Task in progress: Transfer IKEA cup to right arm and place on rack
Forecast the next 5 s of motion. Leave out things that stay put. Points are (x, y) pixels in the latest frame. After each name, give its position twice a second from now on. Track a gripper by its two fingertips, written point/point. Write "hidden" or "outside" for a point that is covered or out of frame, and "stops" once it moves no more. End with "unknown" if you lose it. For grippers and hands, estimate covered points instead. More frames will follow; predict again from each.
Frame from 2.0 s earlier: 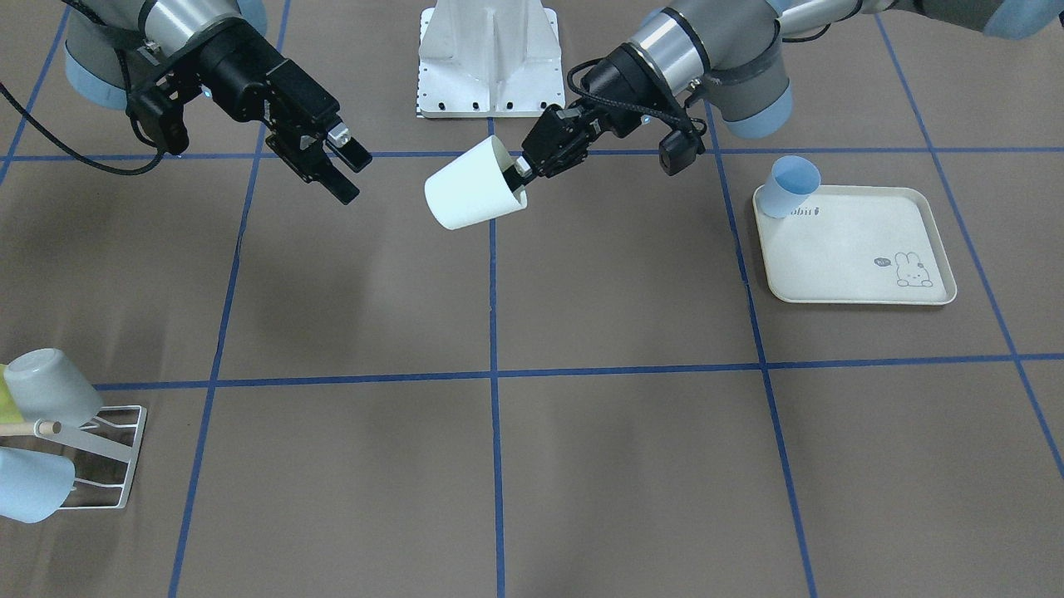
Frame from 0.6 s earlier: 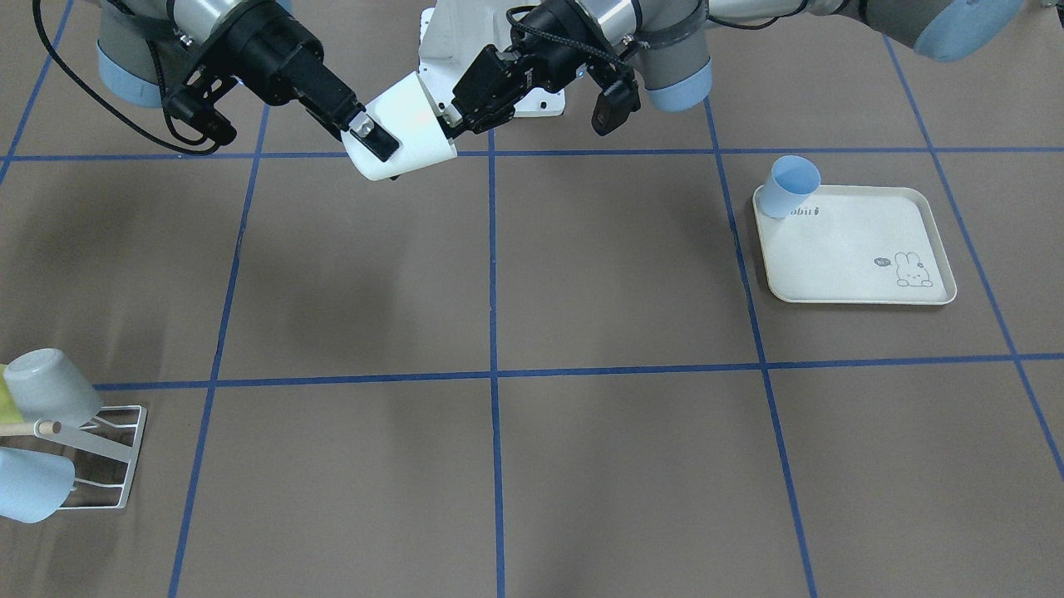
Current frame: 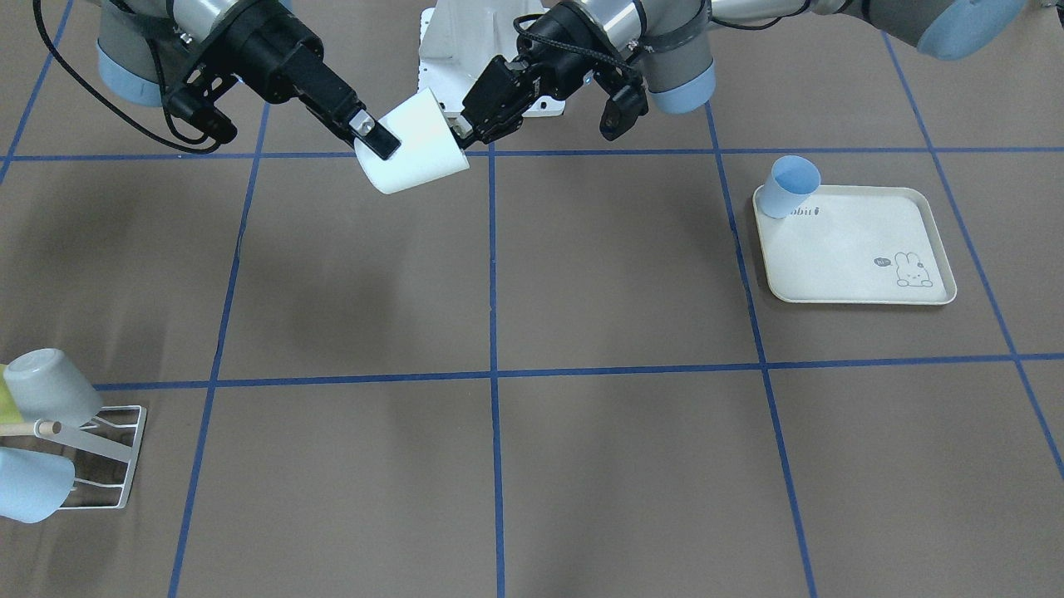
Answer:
white cup: (411, 143) (407, 145) (402, 149) (239, 273) (76, 396) hidden hidden hidden hidden hidden hidden
robot's left gripper: (441, 153)/(440, 152) (441, 152)/(440, 150) (468, 159)/(459, 136) (519, 179)/(501, 146) (529, 191)/(510, 162) (532, 199)/(512, 172) stops
robot's right gripper: (395, 151)/(401, 170) (396, 157)/(403, 170) (382, 163)/(391, 178) (285, 260)/(274, 274) (74, 390)/(33, 388) outside outside outside outside outside outside

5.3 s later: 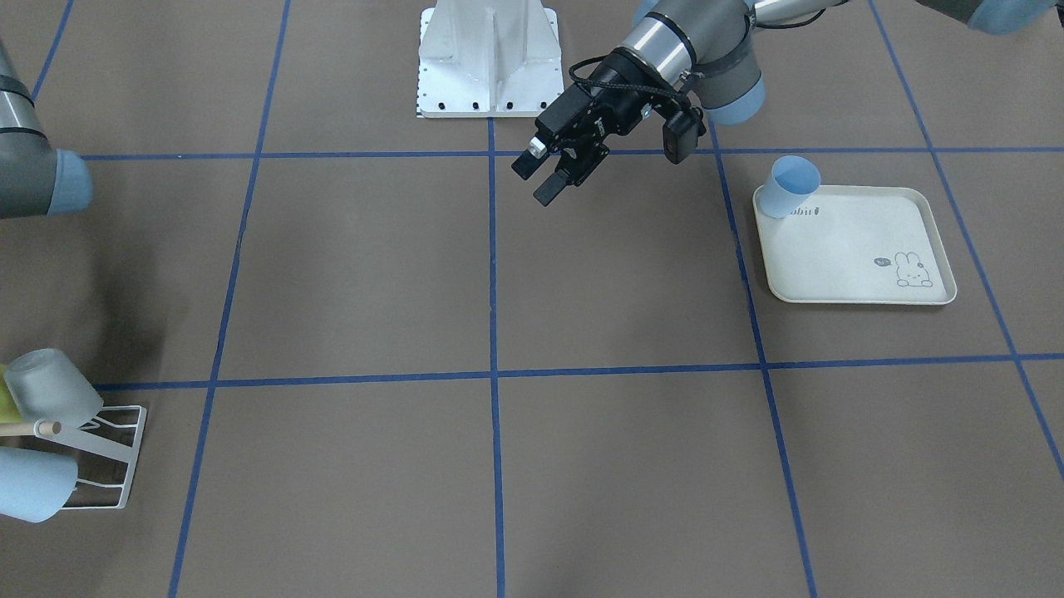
light blue cup: (788, 186) (788, 186) (788, 186) (788, 186) (788, 186) (788, 186) (786, 186) (783, 186) (715, 184) (639, 182) (557, 139)
white rabbit tray: (854, 244) (854, 244) (854, 244) (854, 244) (854, 244) (854, 244) (854, 244) (854, 244) (846, 244) (837, 243) (833, 243)
robot's left gripper: (538, 201)/(519, 174) (550, 205)/(527, 177) (670, 239)/(634, 208) (875, 237)/(830, 216) (877, 206)/(833, 194) (838, 191)/(796, 180) (831, 188)/(794, 180) (817, 189)/(797, 184) (783, 180)/(781, 180) (680, 191)/(679, 191) (582, 151)/(581, 149)
robot's right gripper: outside outside outside (93, 392)/(17, 390) (142, 349)/(69, 353) (174, 315)/(103, 323) (187, 307)/(117, 317) (195, 303)/(127, 313) (253, 263)/(197, 278) (320, 178)/(289, 211) (364, 85)/(352, 135)

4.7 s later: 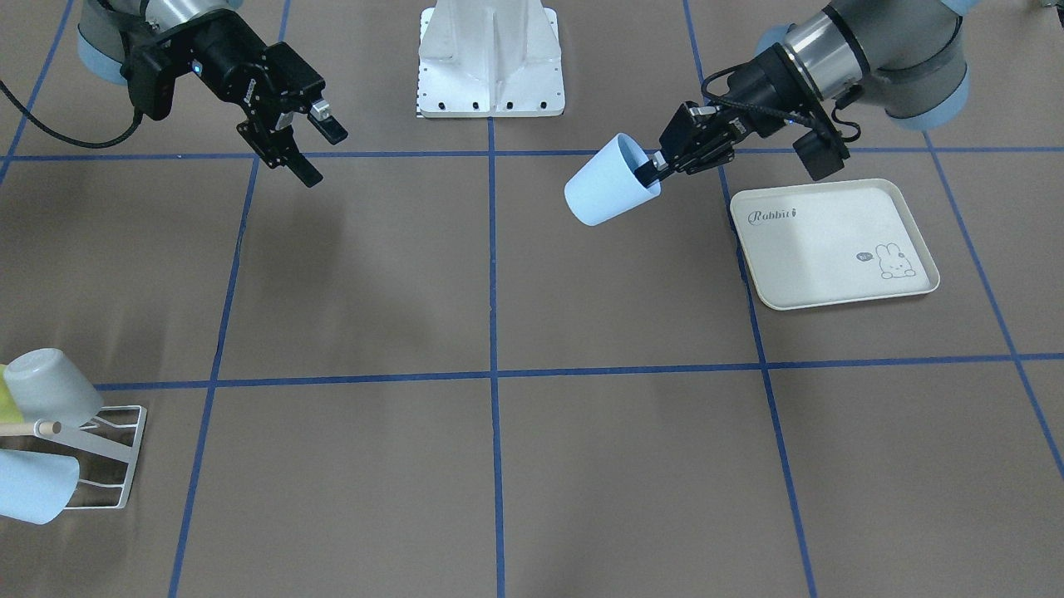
light blue cup: (610, 181) (524, 112) (492, 88) (470, 72) (455, 60) (458, 62) (431, 94) (348, 192) (183, 301) (5, 395) hidden
robot's left gripper: (641, 182)/(640, 181) (548, 124)/(548, 123) (502, 81)/(502, 80) (481, 72)/(481, 70) (479, 76)/(479, 75) (481, 82)/(480, 75) (495, 94)/(494, 64) (542, 133)/(537, 92) (582, 187)/(575, 152) (714, 280)/(684, 251) (887, 325)/(829, 317)
robot's right gripper: (340, 144)/(316, 183) (377, 52)/(372, 105) (402, 27)/(406, 81) (417, 43)/(424, 91) (431, 46)/(436, 93) (437, 57)/(442, 91) (423, 67)/(428, 100) (347, 165)/(338, 194) (182, 295)/(139, 309) outside outside

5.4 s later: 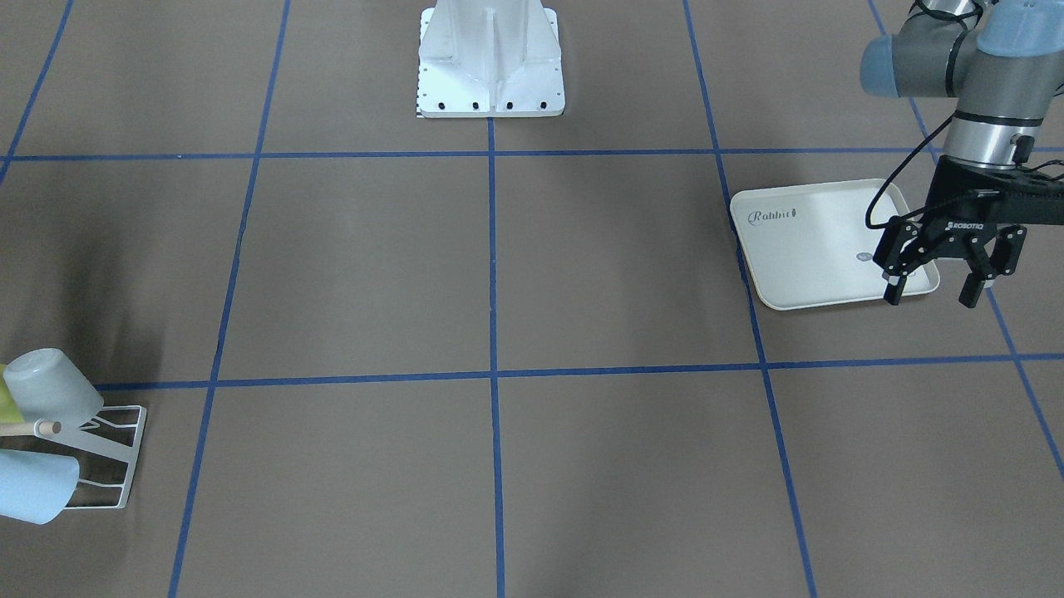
robot's left gripper: (964, 306)/(893, 303) (975, 300)/(902, 298) (975, 300)/(902, 298) (975, 298)/(902, 297) (975, 298)/(903, 296) (990, 291)/(916, 290) outside/(992, 258) outside outside outside outside

